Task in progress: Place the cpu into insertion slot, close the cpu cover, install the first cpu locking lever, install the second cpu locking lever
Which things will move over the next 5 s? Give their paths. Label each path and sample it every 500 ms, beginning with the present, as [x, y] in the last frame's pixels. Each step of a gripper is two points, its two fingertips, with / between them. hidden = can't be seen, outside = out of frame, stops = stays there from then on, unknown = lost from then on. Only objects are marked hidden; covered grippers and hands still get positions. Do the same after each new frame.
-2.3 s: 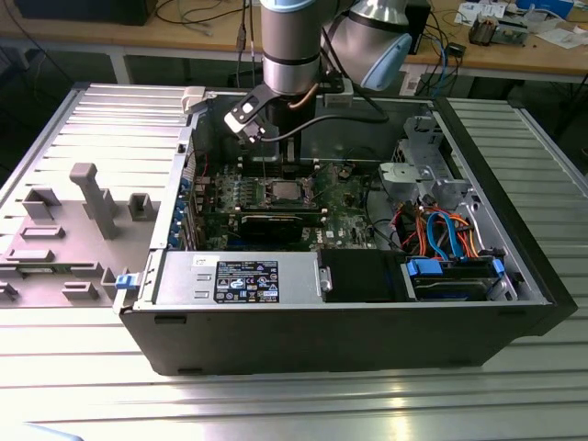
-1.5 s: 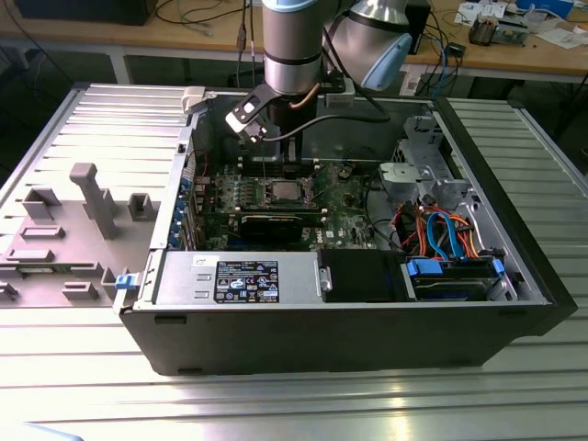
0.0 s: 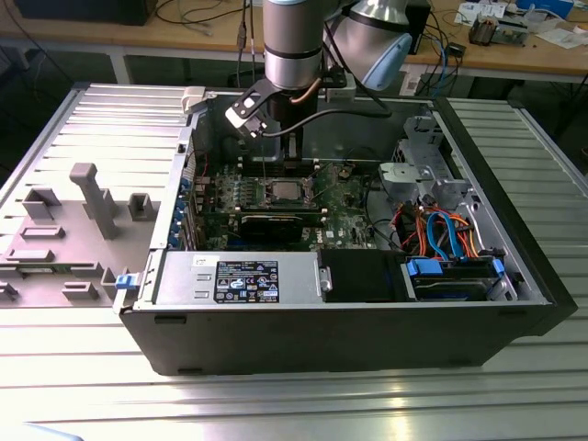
gripper: [290, 179]/[290, 179] [290, 179]/[290, 179] [290, 179]/[290, 178] [290, 178]/[290, 178] [291, 178]/[291, 178] [292, 178]/[292, 177] [292, 176]/[292, 175] [295, 176]/[295, 175] [297, 174]/[297, 173] [297, 167]/[297, 166] [298, 162]/[298, 161]

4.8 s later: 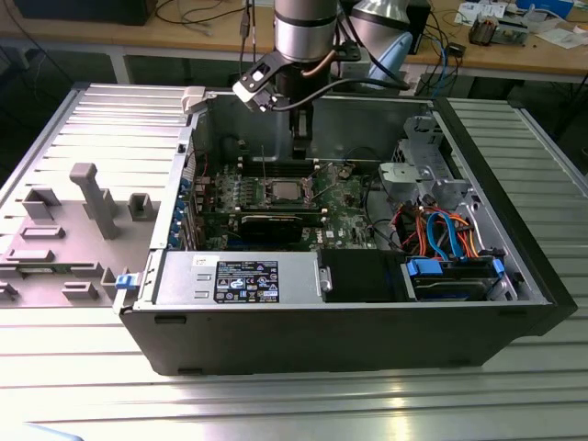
gripper: [298, 162]/[298, 162] [298, 162]/[298, 161] [299, 162]/[299, 161] [300, 162]/[299, 161] [300, 162]/[300, 161] [302, 162]/[302, 161] [304, 162]/[304, 161] [304, 159]/[304, 159] [306, 159]/[306, 159] [314, 159]/[313, 159] [318, 160]/[318, 159]

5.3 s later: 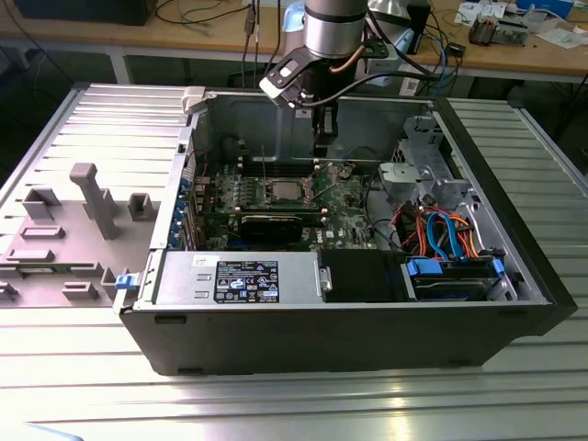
gripper: [318, 160]/[318, 159] [318, 160]/[318, 159] [319, 160]/[319, 159] [320, 160]/[320, 159] [325, 160]/[325, 160] [328, 160]/[328, 159] [330, 160]/[330, 160] [334, 160]/[334, 160] [338, 164]/[338, 163] [342, 167]/[342, 166] [346, 170]/[346, 170]

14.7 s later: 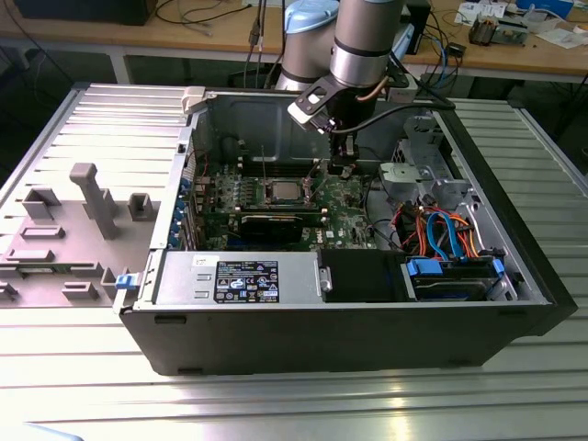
gripper: [335, 177]/[335, 177] [334, 177]/[334, 177] [333, 177]/[333, 177] [331, 177]/[331, 177] [329, 177]/[329, 177] [328, 177]/[328, 177] [327, 177]/[327, 177] stops

